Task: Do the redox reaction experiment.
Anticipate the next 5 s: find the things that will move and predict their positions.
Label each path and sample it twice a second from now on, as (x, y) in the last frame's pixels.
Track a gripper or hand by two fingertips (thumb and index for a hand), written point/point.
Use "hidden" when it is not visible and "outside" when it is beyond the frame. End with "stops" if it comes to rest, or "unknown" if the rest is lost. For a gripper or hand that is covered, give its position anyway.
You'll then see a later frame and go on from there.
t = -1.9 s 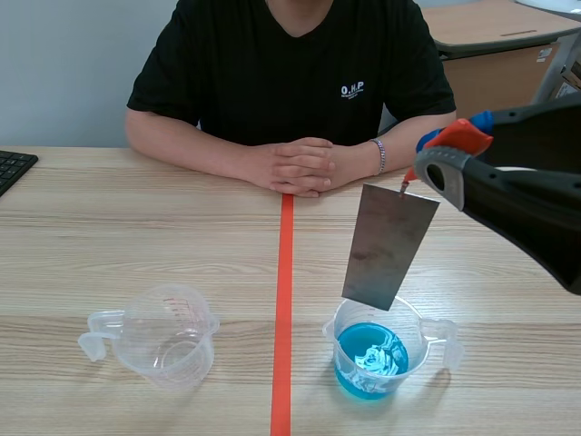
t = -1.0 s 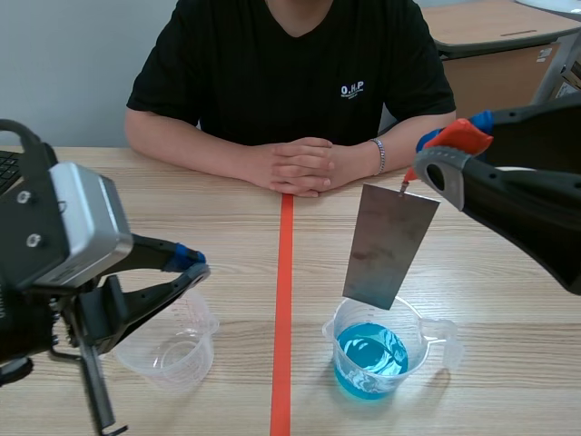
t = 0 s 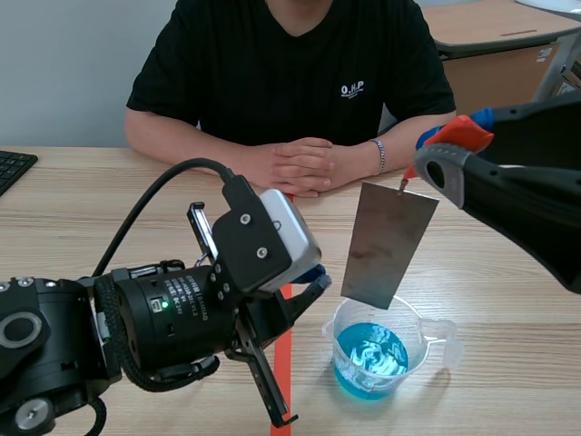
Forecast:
metal plate with red tab: (395, 228) (395, 228) (394, 227) (394, 227) (393, 219) (392, 206) (391, 193) (310, 158) (217, 157) (127, 188) (97, 207)
robot's left gripper: (317, 273)/(317, 273) (317, 273)/(317, 273) (317, 273)/(317, 273) (282, 273)/(282, 273) (140, 288)/(140, 288) (4, 316)/(4, 316) outside outside outside outside outside
robot's right gripper: (427, 165)/(429, 161) (427, 165)/(429, 161) (427, 164)/(429, 160) (427, 164)/(429, 160) (427, 164)/(429, 160) (427, 166)/(429, 162) (416, 126)/(417, 122) (321, 77)/(322, 73) (204, 51)/(206, 47) (76, 81)/(78, 77) (52, 115)/(55, 111)

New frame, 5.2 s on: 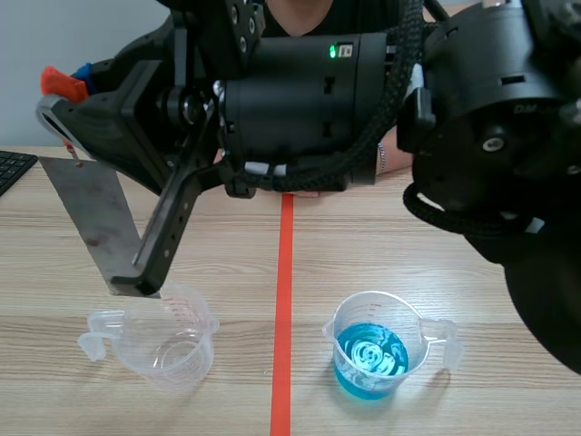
metal plate with red tab: (101, 212) (129, 243) (157, 274) (164, 305) (156, 335) (151, 360) (152, 371) stops
robot's left gripper: outside outside outside outside outside outside outside outside outside (41, 216)/(105, 270) (127, 194)/(193, 261)
robot's right gripper: (57, 117)/(59, 114) (115, 185)/(117, 182) (152, 212)/(154, 210) (143, 266)/(145, 261) (115, 319)/(149, 231) (87, 401)/(142, 258) (181, 379)/(247, 232) (348, 300)/(423, 205) (439, 256)/(523, 177) (449, 245)/(535, 174) (450, 246)/(535, 175)

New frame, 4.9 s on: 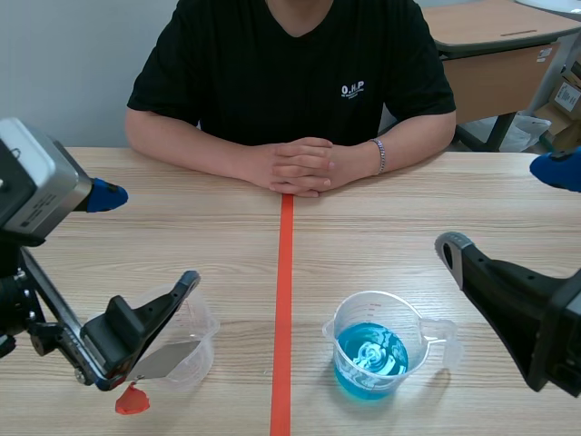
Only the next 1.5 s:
hand on the right: (298, 144)/(275, 151) (298, 143)/(276, 150) (296, 151)/(276, 158) (294, 160)/(276, 166)
robot's left gripper: (117, 200)/(183, 265) (144, 194)/(210, 261) stops

